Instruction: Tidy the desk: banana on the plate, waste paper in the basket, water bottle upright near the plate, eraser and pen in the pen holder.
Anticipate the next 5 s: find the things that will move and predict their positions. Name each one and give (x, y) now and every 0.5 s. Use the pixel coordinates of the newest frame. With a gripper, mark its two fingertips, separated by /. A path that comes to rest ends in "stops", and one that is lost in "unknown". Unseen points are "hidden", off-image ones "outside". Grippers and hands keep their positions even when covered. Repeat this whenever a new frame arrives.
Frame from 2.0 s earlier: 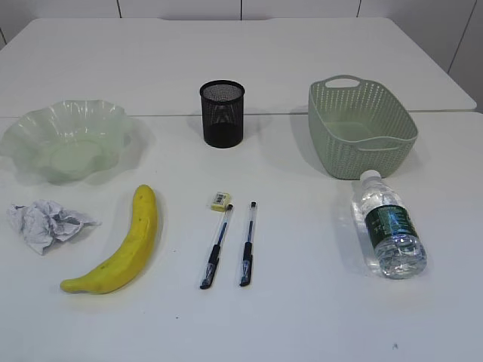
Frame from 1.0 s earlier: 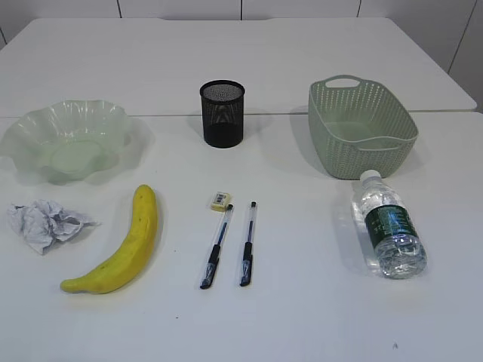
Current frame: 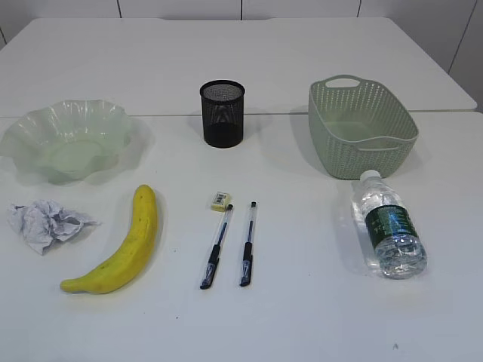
robot's left gripper: outside outside outside outside outside/(16, 164) (83, 187)/(118, 198) (125, 219)/(157, 224) (147, 211)/(178, 214) (128, 217)/(160, 216) (131, 235)/(163, 234) (137, 239)/(156, 239)

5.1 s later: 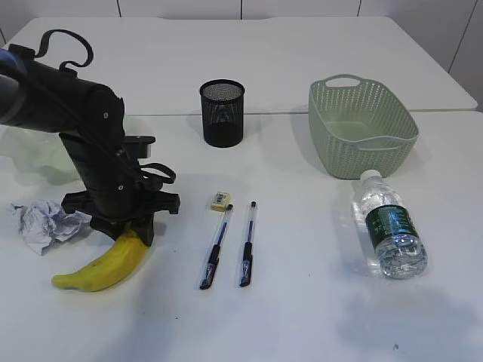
yellow banana: (122, 251) (116, 235) (97, 183) (62, 121) (61, 126) (78, 127) (76, 130) (74, 134) stops
pale green wavy plate: (66, 140) (66, 140) (66, 140) (66, 140) (66, 140) (69, 136) (71, 135) stops
robot's left gripper: (137, 239)/(155, 239) (137, 221)/(154, 221) (118, 161)/(135, 161) (70, 87)/(87, 84) (65, 100)/(79, 92) (83, 102)/(94, 93) (83, 100)/(96, 89) (83, 100)/(98, 87) (80, 100)/(100, 83) (53, 90)/(78, 77) (22, 104)/(53, 99)

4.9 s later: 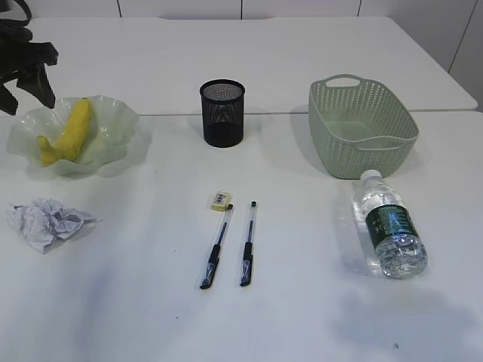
crumpled white paper: (48, 224) (48, 224) (48, 224) (48, 224) (48, 224) (48, 224) (48, 224) (48, 224) (49, 226) (46, 229) (34, 203)
robot's left gripper: (27, 103)/(58, 98) outside/(6, 76) outside outside/(9, 183) (15, 189)/(48, 176) (10, 187)/(42, 169) (17, 207)/(47, 188) (26, 210)/(54, 191) (33, 215)/(52, 202) (39, 213)/(41, 211) (30, 200)/(30, 200)

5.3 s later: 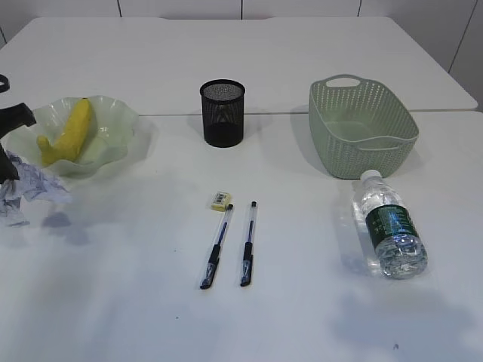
crumpled white paper: (27, 189) (51, 178) (113, 176) (155, 171) (157, 168) (157, 166) (158, 161) (161, 157) (164, 155) (167, 153) (169, 151)
robot's left gripper: (18, 173)/(18, 173) (40, 147)/(40, 147) (114, 159)/(114, 159) (157, 146)/(158, 146) (158, 144)/(158, 144) (159, 143)/(159, 143) (159, 138)/(159, 138) (163, 132)/(163, 132) (165, 130)/(165, 130) (159, 129)/(172, 126) (151, 122)/(186, 111)
robot's right gripper: outside outside outside (424, 186)/(460, 204) (307, 175)/(344, 185) (204, 159)/(240, 173) (179, 153)/(212, 175) (155, 160)/(190, 183) (172, 167)/(178, 171) (176, 168)/(176, 168) (175, 165)/(175, 165)

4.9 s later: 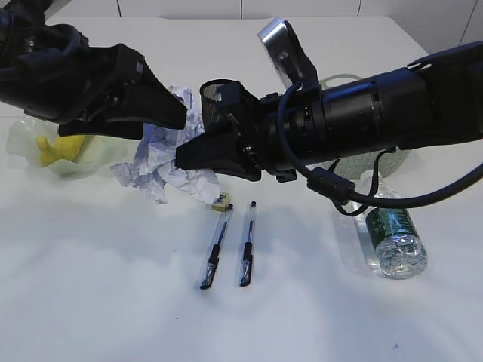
crumpled white paper: (169, 151) (169, 150) (191, 147) (246, 142) (301, 137) (340, 97) (363, 83) (362, 116) (358, 132) (354, 138) (351, 141)
robot's left gripper: (152, 125)/(185, 114) (126, 109)/(162, 98) outside/(27, 114) outside outside outside stops
robot's right gripper: (175, 165)/(175, 165) (175, 164)/(175, 164) (175, 164)/(175, 164) (197, 173)/(197, 173) (293, 162)/(293, 162) (357, 85)/(357, 85) (370, 88)/(370, 88) (368, 106)/(371, 106) (364, 109)/(386, 107) (395, 84)/(421, 81) (400, 112)/(426, 109)

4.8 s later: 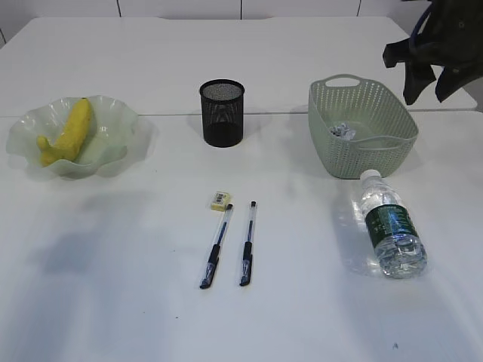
water bottle with green label: (391, 226) (391, 226) (391, 226) (391, 226) (391, 226) (391, 226) (392, 227) (392, 227) (396, 229) (407, 206) (403, 186)
robot's right gripper: (410, 101)/(437, 97) (396, 167)/(422, 166) (388, 185)/(425, 183) (368, 179)/(405, 179) (362, 175)/(402, 175) (361, 197)/(400, 196) (360, 209)/(399, 208) (366, 208)/(393, 207) (370, 210)/(396, 209) (377, 189)/(404, 188) (380, 150)/(409, 147)

